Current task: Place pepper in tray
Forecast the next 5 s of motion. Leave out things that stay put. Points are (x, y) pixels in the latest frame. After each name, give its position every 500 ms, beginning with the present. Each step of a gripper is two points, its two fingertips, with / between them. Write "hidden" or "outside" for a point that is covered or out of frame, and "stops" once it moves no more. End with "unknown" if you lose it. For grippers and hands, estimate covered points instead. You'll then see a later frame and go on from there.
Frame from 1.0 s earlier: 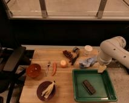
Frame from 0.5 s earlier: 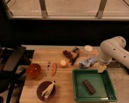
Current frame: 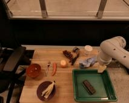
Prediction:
robot's right gripper: (97, 71)/(94, 60) (97, 70)/(92, 59) (89, 70)/(79, 61) (82, 71)/(71, 63) (80, 70)/(69, 63) (70, 69)/(59, 64) (62, 68)/(52, 64) (61, 68)/(51, 64) (56, 70)/(46, 66) (56, 71)/(47, 68) (54, 70)/(50, 69)

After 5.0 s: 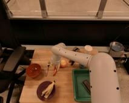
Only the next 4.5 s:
red chili pepper: (55, 69) (53, 68) (56, 67) (65, 68) (78, 74) (79, 76) (84, 73) (91, 75) (97, 77) (95, 81)
robot's right gripper: (54, 70)/(50, 69) (52, 69)/(52, 69) (54, 67)/(53, 67) (63, 66)/(62, 66) (76, 73)/(76, 72) (80, 74)/(79, 73) (84, 72)/(84, 71) (97, 74)/(96, 72) (99, 82)/(97, 71) (99, 85)/(96, 70)

